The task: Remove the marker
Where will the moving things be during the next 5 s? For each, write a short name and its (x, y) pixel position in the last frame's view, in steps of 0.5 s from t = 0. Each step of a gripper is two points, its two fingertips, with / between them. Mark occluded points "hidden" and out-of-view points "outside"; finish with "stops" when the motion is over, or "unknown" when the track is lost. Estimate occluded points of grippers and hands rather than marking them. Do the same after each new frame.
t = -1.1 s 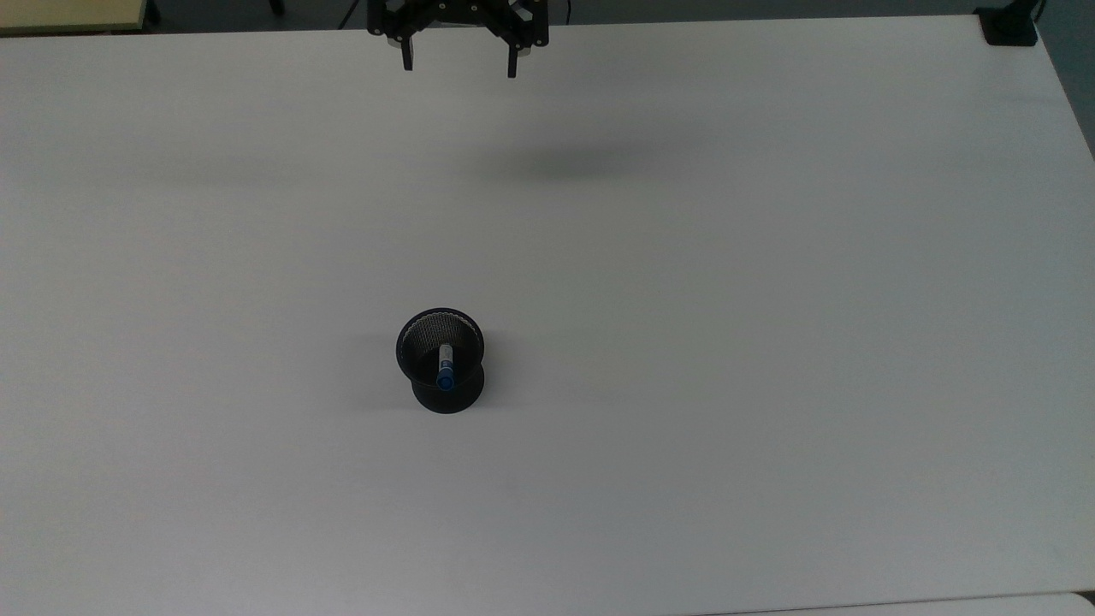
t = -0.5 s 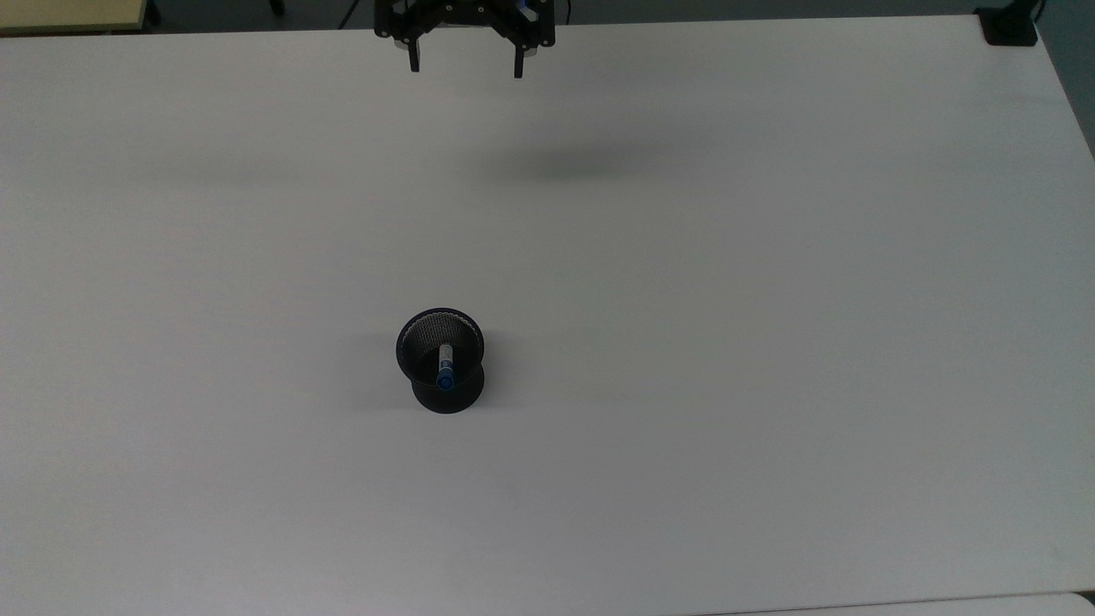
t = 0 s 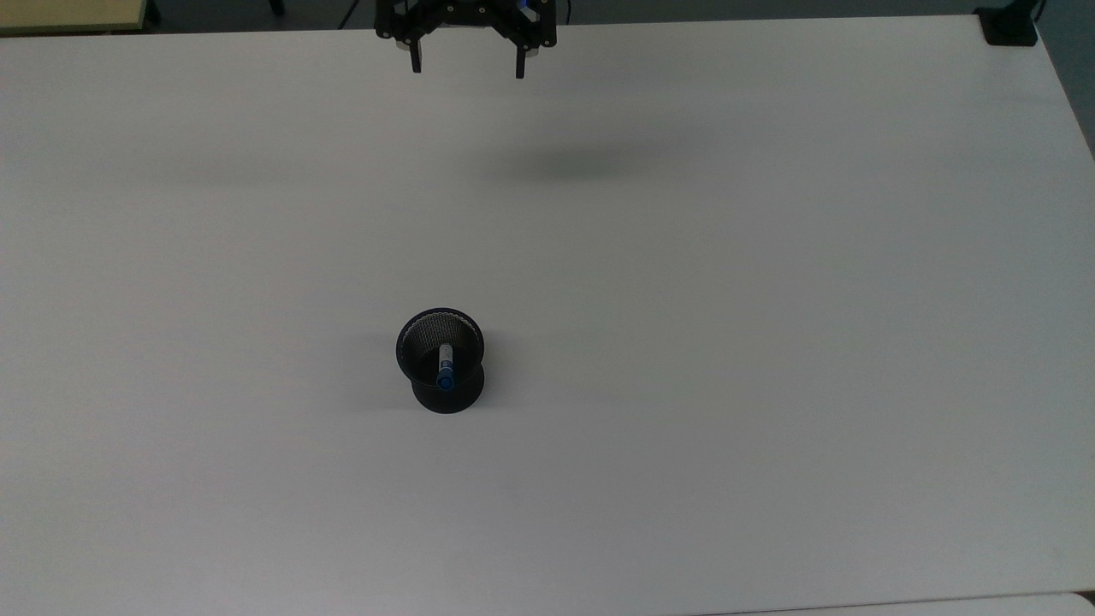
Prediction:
blue and white marker: (445, 364) (445, 364) (445, 364) (445, 364) (445, 364) (443, 364) (438, 364) (435, 364) (424, 342) (465, 308) (526, 274)
gripper: (423, 66)/(516, 71) (415, 112)/(510, 117) (384, 202)/(480, 209) (386, 290)/(478, 297) (389, 356)/(471, 362) (405, 387)/(455, 392) (420, 390)/(445, 393) (423, 392)/(442, 393) (407, 372)/(428, 374) (417, 309)/(439, 312) (512, 306)/(531, 307)

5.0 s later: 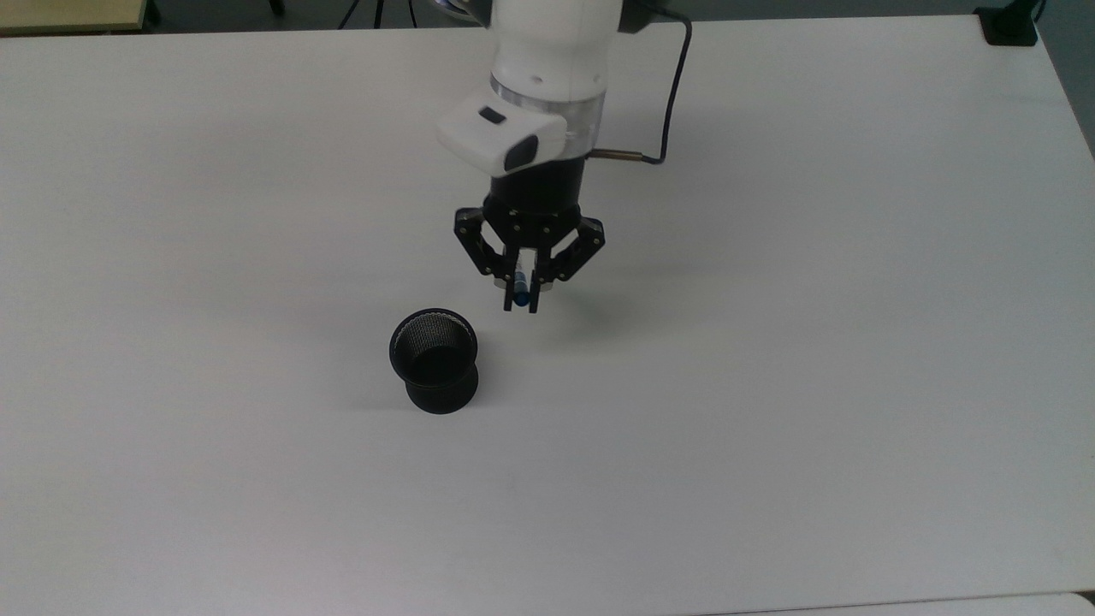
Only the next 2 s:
blue and white marker: (525, 274) (554, 294) (553, 310) stops
gripper: (510, 305)/(529, 307) (543, 324)/(561, 325) (547, 329)/(584, 329) (513, 278)/(594, 283) (478, 138)/(567, 143)

